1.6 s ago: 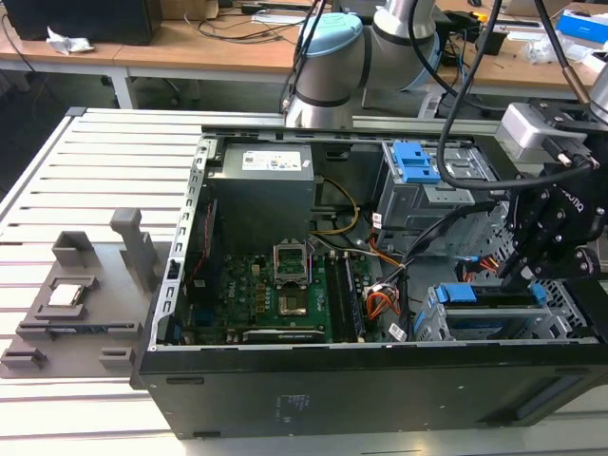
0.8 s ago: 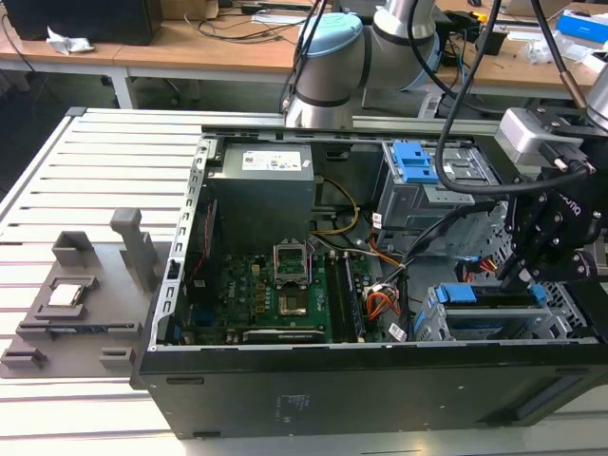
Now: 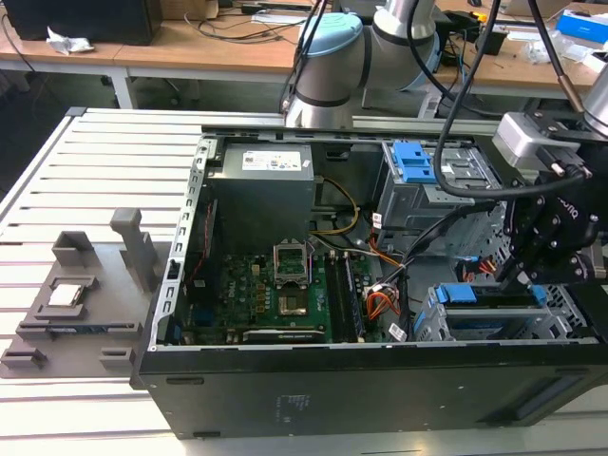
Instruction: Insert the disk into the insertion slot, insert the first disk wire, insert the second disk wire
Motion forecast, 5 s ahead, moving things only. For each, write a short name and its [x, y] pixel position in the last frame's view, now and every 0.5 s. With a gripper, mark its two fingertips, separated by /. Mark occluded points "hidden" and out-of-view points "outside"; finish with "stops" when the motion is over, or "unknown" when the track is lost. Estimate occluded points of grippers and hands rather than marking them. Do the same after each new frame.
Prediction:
gripper: [510, 279]/[513, 285] [509, 274]/[516, 286] [520, 261]/[524, 267] [531, 248]/[531, 248] [535, 242]/[535, 243] [535, 242]/[535, 242] [535, 242]/[535, 242] [532, 237]/[539, 248] [519, 239]/[529, 255] [498, 247]/[507, 263] [487, 253]/[496, 269]

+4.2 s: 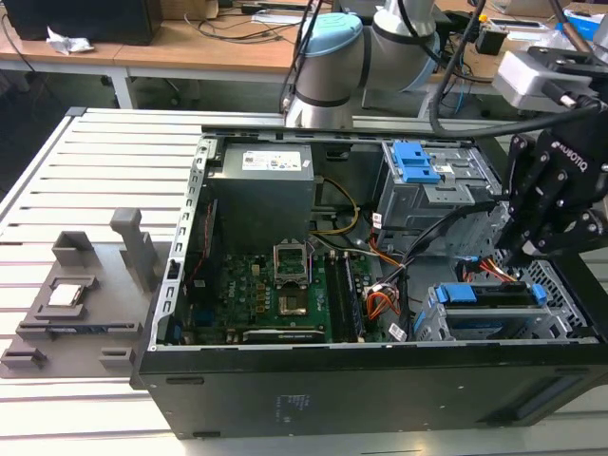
blue SATA data cable: [467, 263] [466, 263] [465, 263] [462, 264] [461, 265] [461, 266] [461, 267] [461, 268] [461, 268] [461, 271] [467, 283]
gripper: [509, 244]/[518, 259] [493, 249]/[502, 265] [482, 256]/[491, 272] [474, 256]/[482, 272] [466, 255]/[475, 270] [461, 250]/[470, 265] [459, 253]/[468, 267] [459, 257]/[469, 271] [461, 260]/[466, 268] [461, 262]/[467, 269] [469, 277]/[475, 285]

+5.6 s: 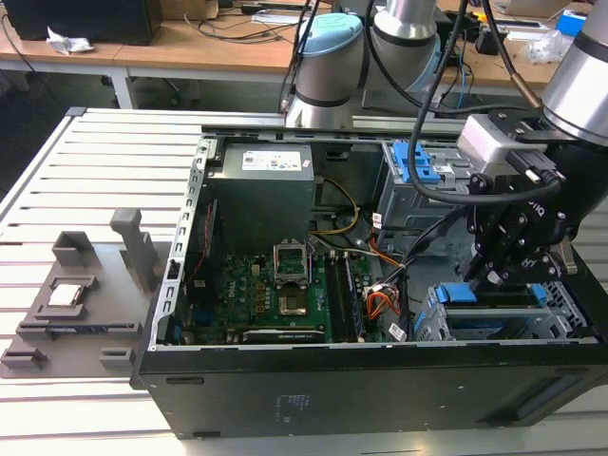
gripper: [477, 275]/[483, 284] [484, 274]/[490, 282] [486, 273]/[491, 282] [490, 274]/[495, 282] [490, 274]/[495, 283] [492, 277]/[497, 285] [490, 274]/[499, 289] [492, 278]/[501, 293] [493, 280]/[502, 294] [494, 279]/[503, 294] [497, 275]/[506, 289]

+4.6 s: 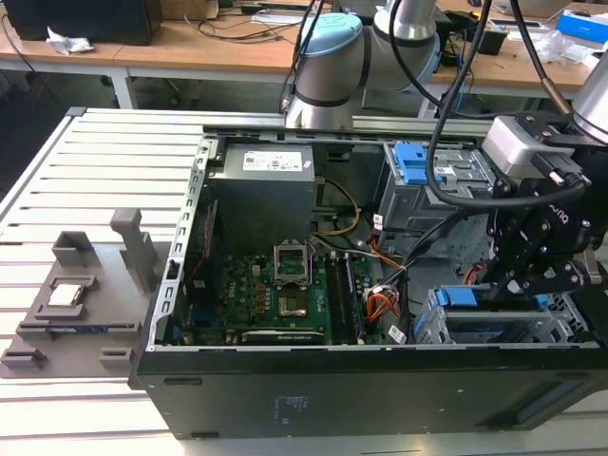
blue SATA data cable: [485, 290] [485, 285] [485, 284] [484, 283] [484, 283] [482, 285] [482, 286] [482, 284] [482, 281] [481, 276] [481, 275]
gripper: [494, 279]/[503, 293] [498, 273]/[507, 288] [499, 269]/[509, 283] [494, 262]/[504, 276] [493, 268]/[504, 282] [490, 273]/[501, 287] [490, 277]/[501, 291] [493, 280]/[499, 288] [494, 281]/[497, 285] [492, 275]/[495, 278] [489, 269]/[491, 273]

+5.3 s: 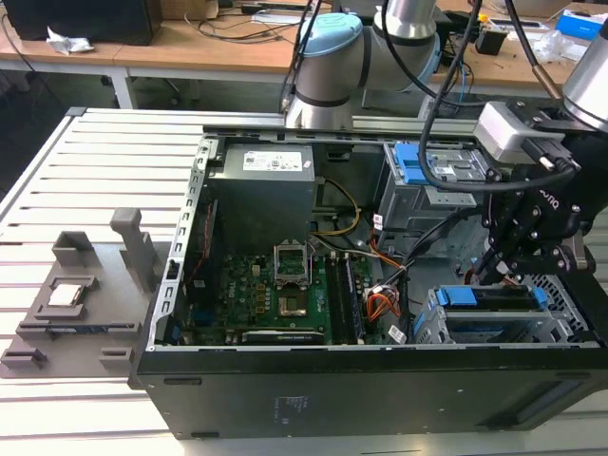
gripper: [491, 273]/[493, 277] [496, 284]/[498, 288] [497, 279]/[499, 283] [500, 279]/[502, 282] [500, 280]/[502, 284] [500, 281]/[502, 285] stops

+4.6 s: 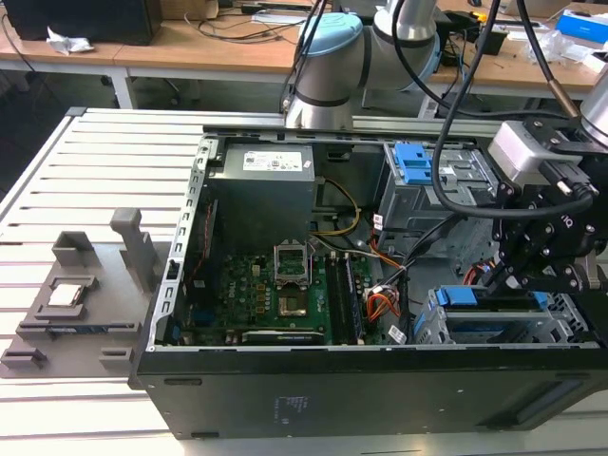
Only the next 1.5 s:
gripper: [498, 284]/[500, 288] [498, 285]/[501, 288] [498, 279]/[504, 289] [508, 264]/[514, 274]

